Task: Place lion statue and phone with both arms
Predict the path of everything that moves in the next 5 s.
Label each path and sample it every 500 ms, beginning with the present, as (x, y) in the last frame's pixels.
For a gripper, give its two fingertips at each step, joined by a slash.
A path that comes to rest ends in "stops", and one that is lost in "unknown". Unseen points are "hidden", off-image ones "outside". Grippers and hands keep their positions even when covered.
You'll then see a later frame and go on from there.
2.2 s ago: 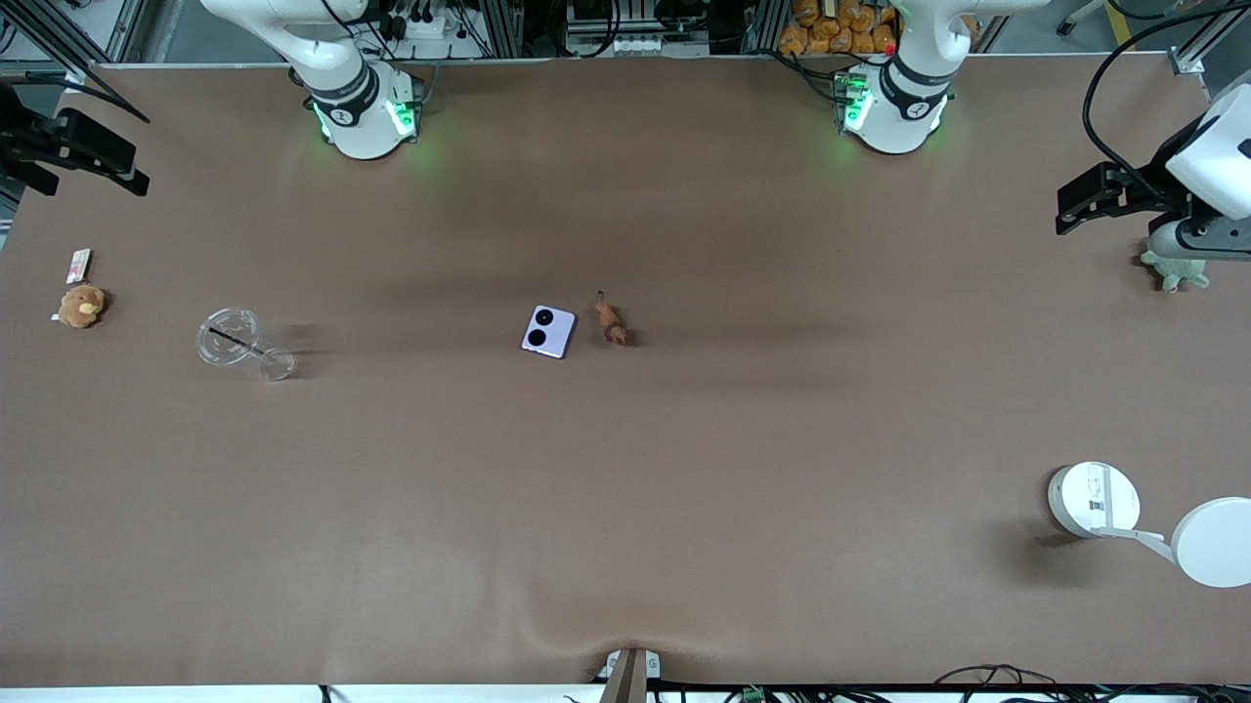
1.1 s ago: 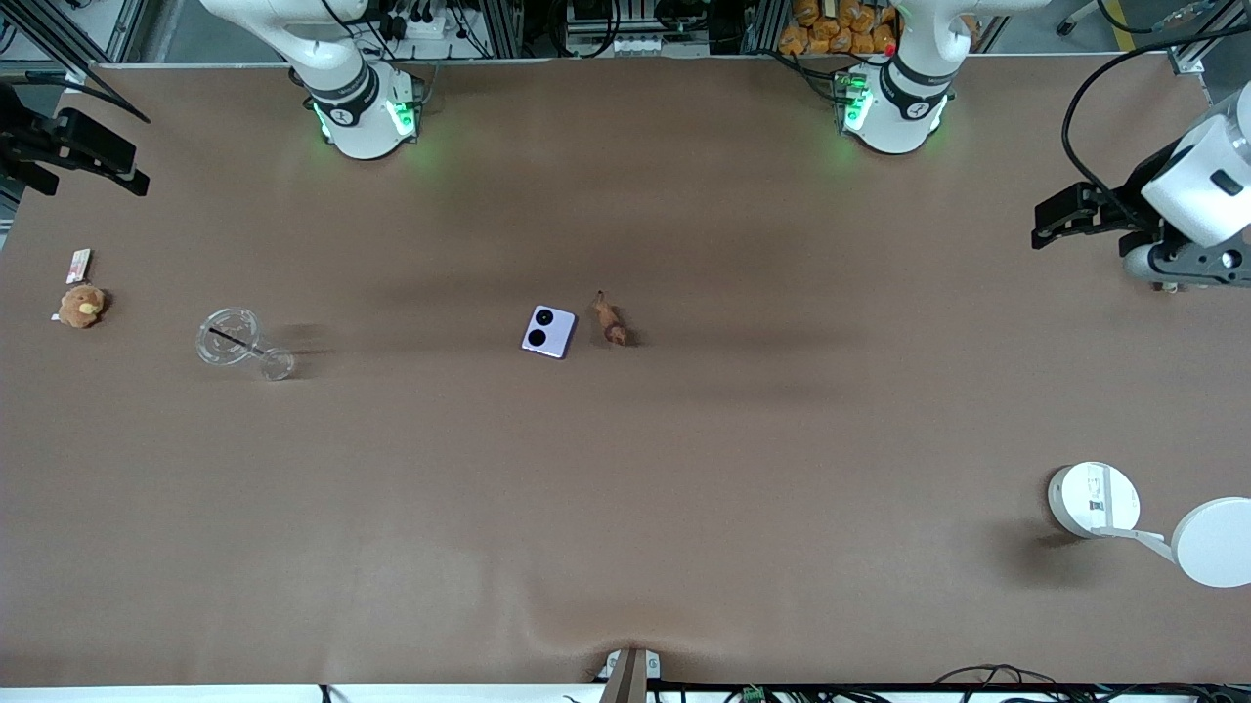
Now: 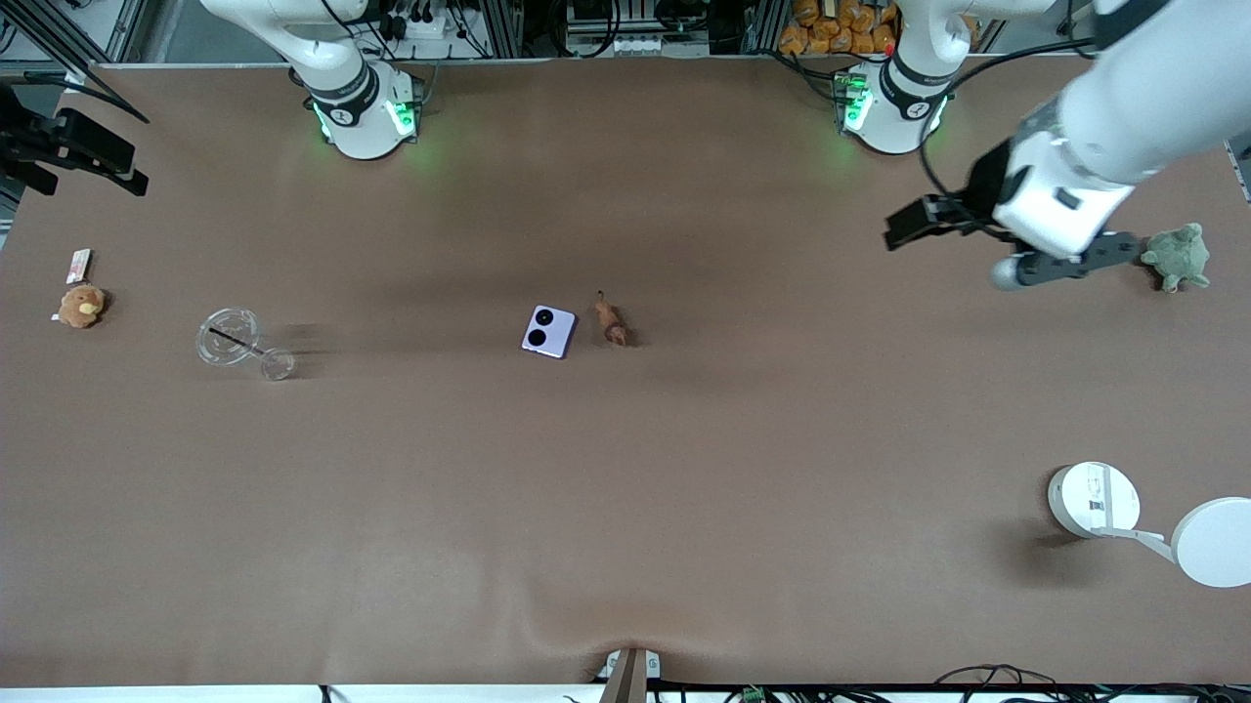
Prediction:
brown lion statue: (612, 322) (612, 322) (612, 322) (612, 322) (612, 322) (612, 322) (612, 322) (612, 322) (615, 329) (676, 347) (811, 390)
robot's left gripper: (892, 245)/(960, 230) (810, 237)/(879, 225) (695, 257)/(758, 240) (629, 274)/(684, 255) (590, 301)/(636, 278) (585, 313)/(629, 291) (582, 322)/(626, 301) (592, 324)/(621, 310) (595, 331)/(611, 324) (650, 344)/(667, 332) (808, 426)/(822, 410)
robot's right gripper: (59, 188)/(143, 188) (59, 188)/(143, 188) (59, 188)/(143, 188) (59, 188)/(143, 188) (59, 188)/(143, 188) (59, 188)/(143, 188) (59, 188)/(143, 188) (59, 188)/(143, 188) (59, 188)/(143, 188) (71, 199)/(153, 198) (131, 255)/(205, 255)

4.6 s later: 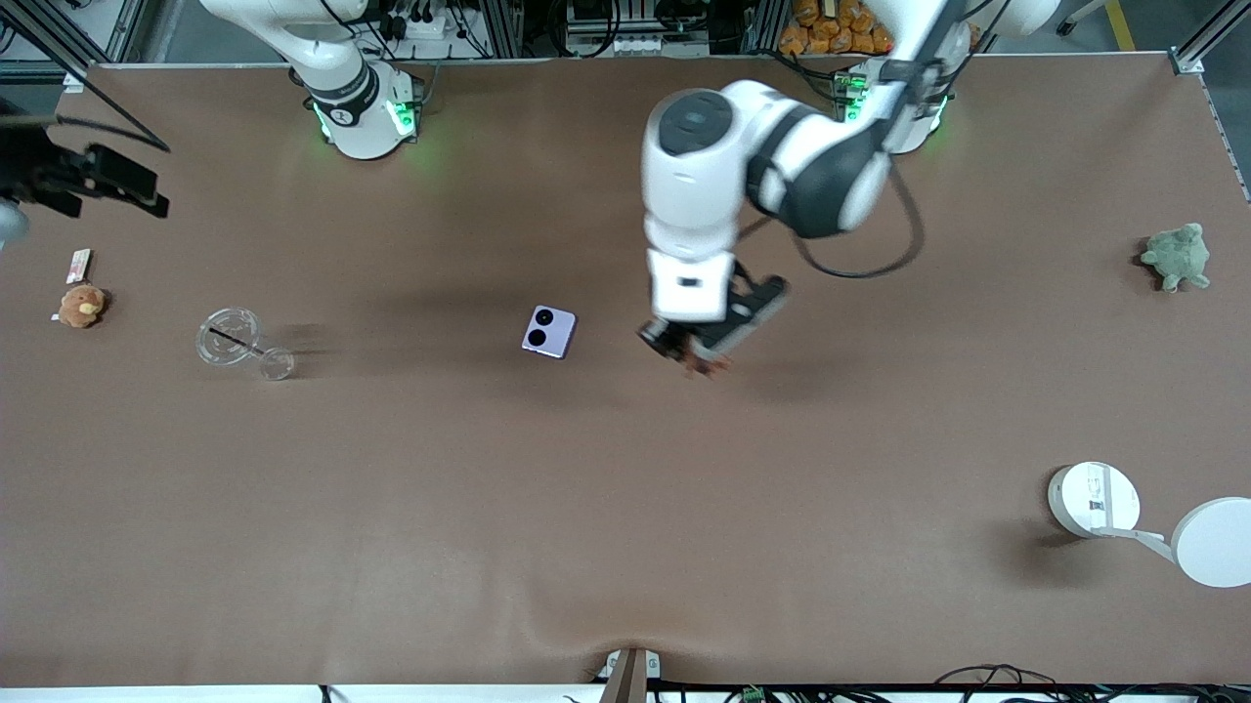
brown lion statue: (696, 351) (843, 401) (990, 450) (1013, 483) (1022, 490) (1029, 492) (1035, 489) (1037, 474) (1031, 473) stops
robot's left gripper: (678, 359)/(695, 345) (848, 438)/(863, 422) (968, 463)/(987, 452) (990, 487)/(1011, 484) (1013, 493)/(1033, 493) (1012, 492)/(1032, 492) (1026, 481)/(1047, 481) (1024, 470)/(1044, 469) (1020, 473)/(1040, 472) (1012, 471)/(1048, 470) (1004, 470)/(1061, 469)
robot's right gripper: (84, 210)/(164, 210) (144, 269)/(217, 268) (240, 306)/(309, 307) (364, 344)/(426, 345) (461, 345)/(515, 347) (505, 341)/(555, 345) (520, 338)/(568, 345) stops

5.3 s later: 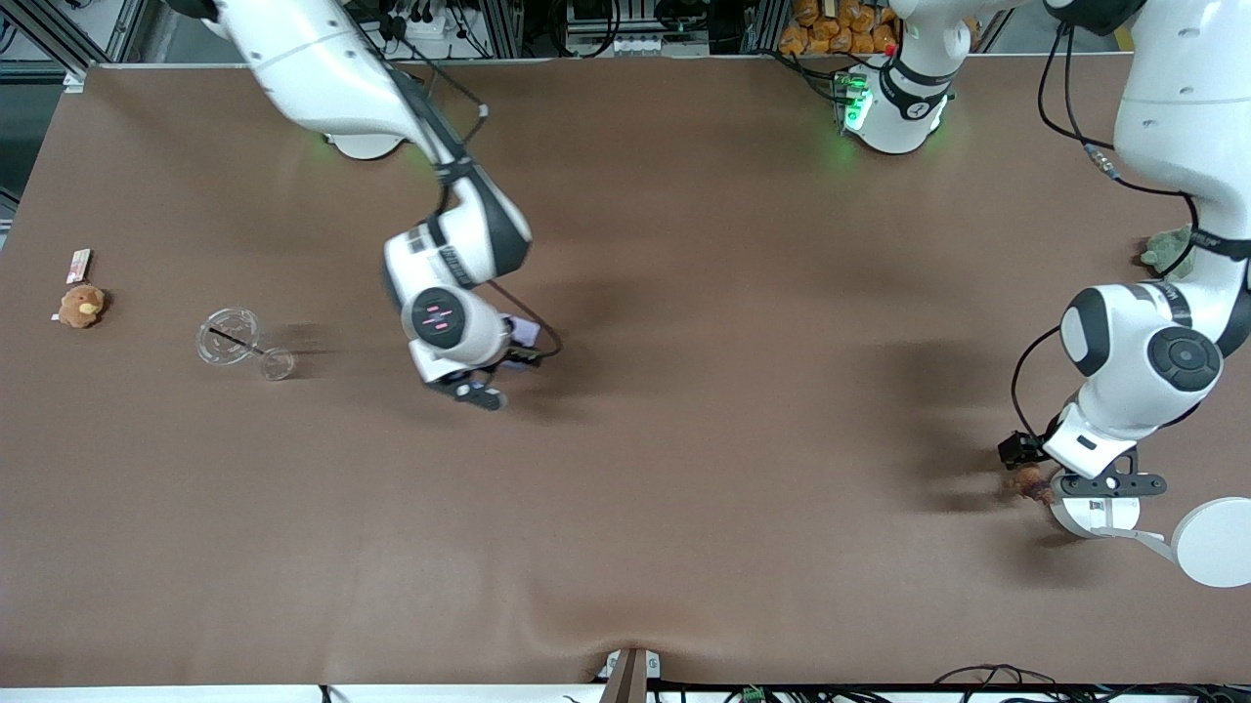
lavender flip phone: (514, 340) (435, 358) (388, 364) (362, 367) stops
robot's left gripper: (1011, 468)/(1070, 467) (1031, 428)/(1097, 426) (1035, 384)/(1109, 380) (1051, 300)/(1131, 295) (1068, 232)/(1151, 229) (1074, 211)/(1159, 210) (1077, 210)/(1163, 210) (1052, 207)/(1139, 210) (1058, 211)/(1145, 214) (1054, 210)/(1141, 213) (1044, 208)/(1130, 213)
robot's right gripper: (489, 343)/(529, 356) (405, 365)/(447, 377) (364, 373)/(406, 377) (337, 375)/(378, 375) (331, 373)/(379, 374) (302, 377)/(356, 376) (204, 408)/(272, 405) (88, 349)/(170, 344) (58, 201)/(144, 195) (78, 180)/(161, 178) (62, 191)/(146, 191)

